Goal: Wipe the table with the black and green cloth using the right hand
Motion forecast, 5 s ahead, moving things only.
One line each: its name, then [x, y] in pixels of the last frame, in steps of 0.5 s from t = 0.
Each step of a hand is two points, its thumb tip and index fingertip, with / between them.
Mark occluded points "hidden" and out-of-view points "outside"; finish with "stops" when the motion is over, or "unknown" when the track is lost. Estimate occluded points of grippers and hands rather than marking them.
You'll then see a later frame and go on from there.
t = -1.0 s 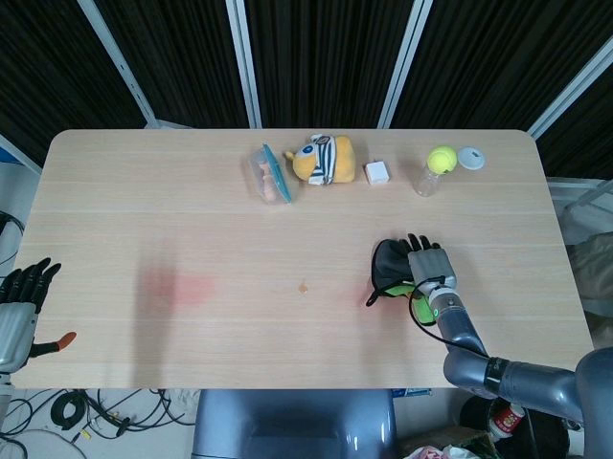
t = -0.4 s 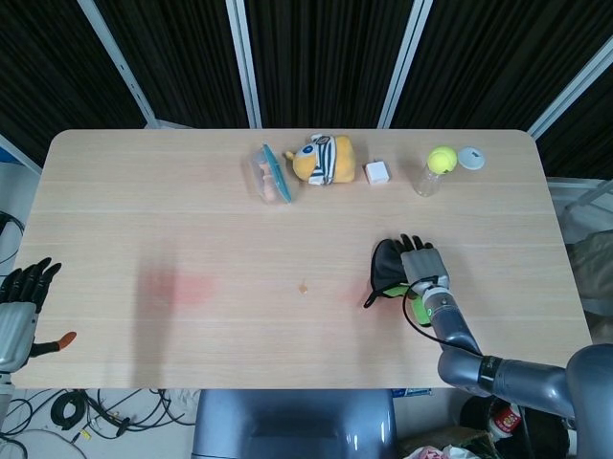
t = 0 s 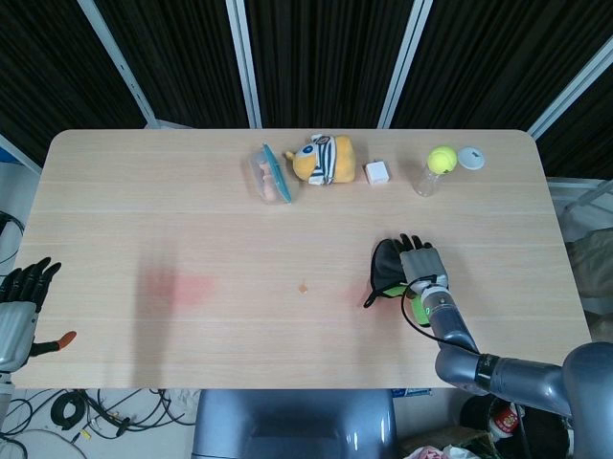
black and green cloth: [400, 279] [400, 276] [390, 275] [328, 288] [289, 299] [299, 293] [328, 269] [279, 301] [302, 284] [346, 265] [383, 252]
right robot hand: [396, 285]/[395, 240] [397, 285]/[397, 240] [388, 278]/[387, 260] [329, 294]/[329, 275] [288, 304]/[286, 287] [297, 296]/[293, 279] [329, 274]/[326, 258] [273, 314]/[269, 296] [298, 292]/[296, 276] [345, 271]/[344, 255] [384, 258]/[387, 233]

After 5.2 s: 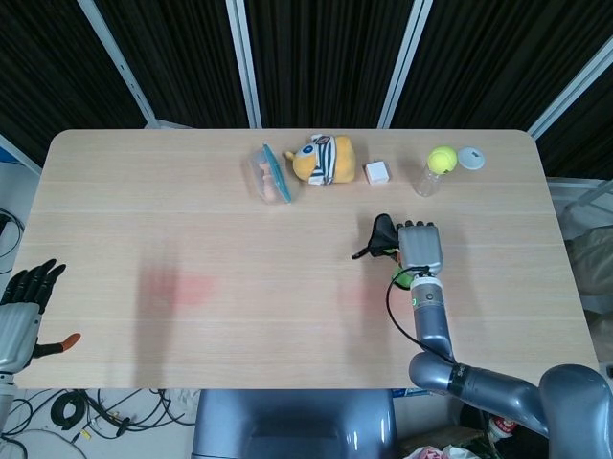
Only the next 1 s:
black and green cloth: [392, 249] [404, 255] [406, 255]
right robot hand: [395, 254]/[399, 225] [445, 265]/[453, 210] [494, 289]/[506, 227]

